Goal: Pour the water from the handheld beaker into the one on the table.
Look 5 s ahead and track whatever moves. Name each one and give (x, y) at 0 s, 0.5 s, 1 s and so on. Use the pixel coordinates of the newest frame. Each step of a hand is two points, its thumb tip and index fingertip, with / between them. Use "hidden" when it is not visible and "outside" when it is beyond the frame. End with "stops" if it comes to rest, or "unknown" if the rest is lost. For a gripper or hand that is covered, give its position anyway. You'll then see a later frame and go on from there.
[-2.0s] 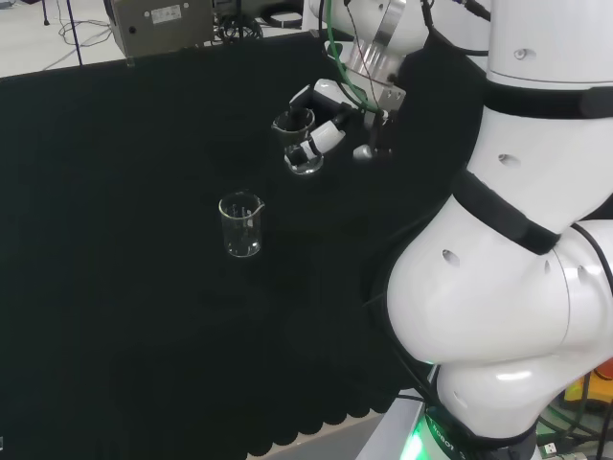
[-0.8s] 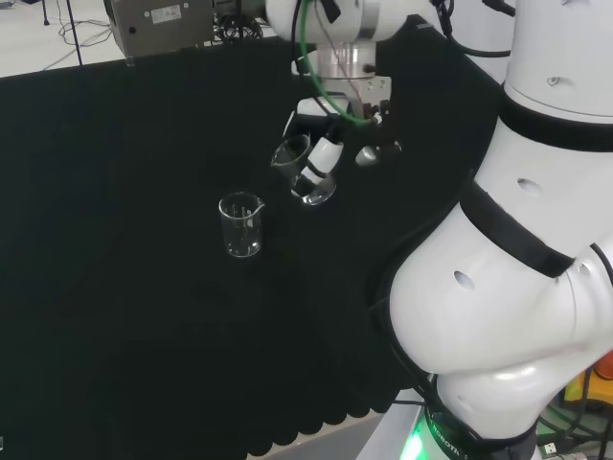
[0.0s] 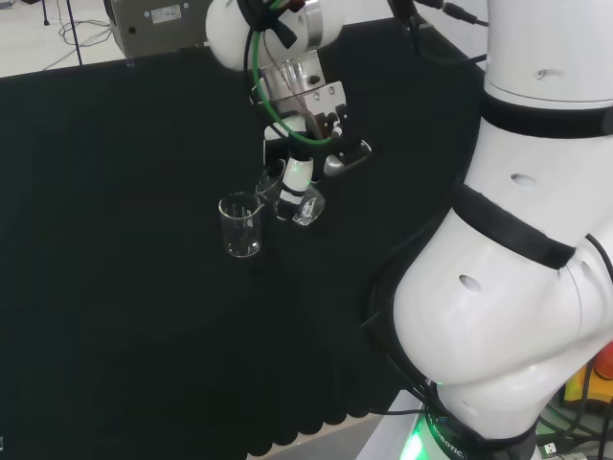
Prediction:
clear glass beaker: (290, 193) (290, 195) (292, 191) (289, 189) (285, 189) (280, 190) (278, 188) (281, 187) (282, 186) (278, 184) (275, 185)
white and black robot hand: (283, 216)/(271, 175) (284, 218)/(271, 177) (284, 215)/(273, 172) (281, 211)/(271, 170) (278, 212)/(268, 169) (273, 213)/(263, 169) (271, 212)/(262, 168) (275, 211)/(265, 167) (276, 210)/(266, 166) (272, 209)/(263, 165) (269, 210)/(260, 166)

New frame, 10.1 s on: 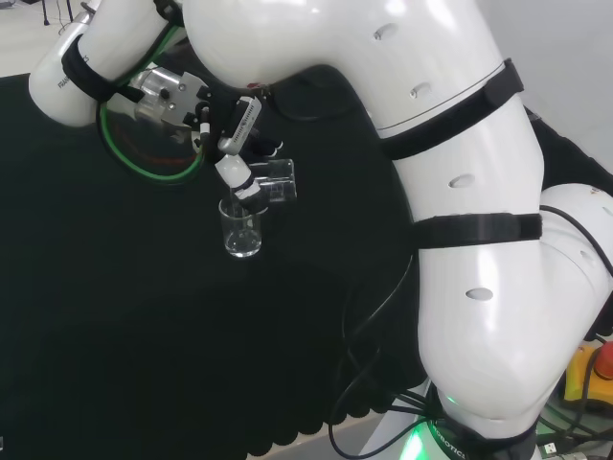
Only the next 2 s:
clear glass beaker: (264, 183) (265, 179) (271, 176) (275, 174) (272, 171)
white and black robot hand: (261, 209)/(249, 166) (261, 206)/(250, 162) (267, 204)/(255, 159) (270, 201)/(259, 156) (267, 196)/(257, 152)

